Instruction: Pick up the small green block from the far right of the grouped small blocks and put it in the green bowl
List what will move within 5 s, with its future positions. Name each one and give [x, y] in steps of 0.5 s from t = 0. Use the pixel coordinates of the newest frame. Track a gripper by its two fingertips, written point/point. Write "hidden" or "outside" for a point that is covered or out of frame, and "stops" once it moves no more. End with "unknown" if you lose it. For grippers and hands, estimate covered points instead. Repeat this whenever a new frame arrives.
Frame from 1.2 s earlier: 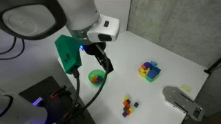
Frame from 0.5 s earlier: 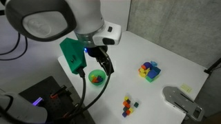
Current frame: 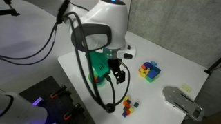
small dark green block: [136, 105] [136, 105] [136, 105] [136, 105] hidden hidden hidden [123, 82] [111, 80] [102, 79] [98, 79]
gripper: [117, 84]/[109, 72] [128, 92]/[120, 81] [137, 100]/[129, 89] [141, 108]/[133, 97] [141, 110]/[134, 100] [139, 108]/[136, 103] [140, 99]/[137, 96] [130, 85]/[128, 83] [113, 81]/[111, 78] [99, 76]/[97, 74] [98, 77]/[93, 71]

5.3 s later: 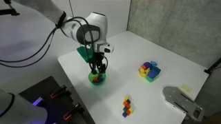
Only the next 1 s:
gripper: [100, 77]/[94, 69] [103, 72]/[96, 62] [102, 66]/[94, 54]

